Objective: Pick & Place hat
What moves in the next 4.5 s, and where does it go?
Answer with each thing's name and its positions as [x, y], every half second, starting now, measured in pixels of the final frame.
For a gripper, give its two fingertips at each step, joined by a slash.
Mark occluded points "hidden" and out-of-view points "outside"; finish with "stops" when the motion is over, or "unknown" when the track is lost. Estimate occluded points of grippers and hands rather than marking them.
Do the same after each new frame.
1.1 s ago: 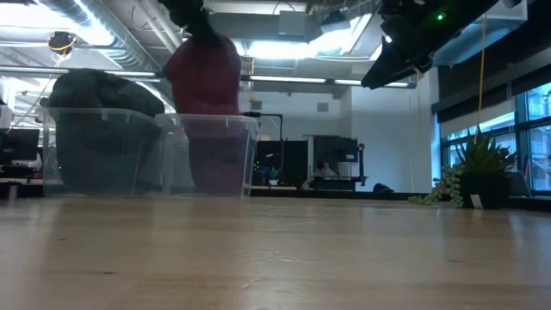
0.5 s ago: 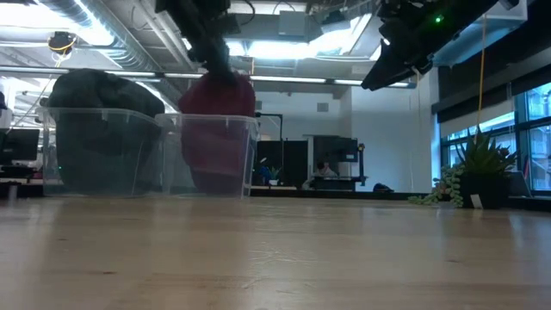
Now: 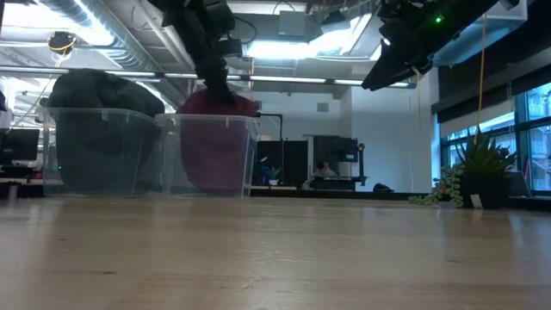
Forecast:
robot's left gripper: [232, 105]/[232, 105] [229, 105]/[229, 105] [220, 91]/[222, 87] [194, 58]/[195, 50] [150, 40]/[150, 32] [149, 62]/[149, 53] [152, 62]/[151, 52] [151, 61]/[148, 51] [149, 82]/[148, 74] [152, 89]/[150, 81]
robot's right gripper: [363, 86]/[370, 87] [364, 87]/[371, 88] [366, 90]/[369, 93] [380, 77]/[376, 89] [408, 77]/[401, 91] [415, 75]/[408, 88] [422, 79]/[415, 91] [425, 82]/[419, 94] [433, 76]/[427, 88] [429, 77]/[423, 89]

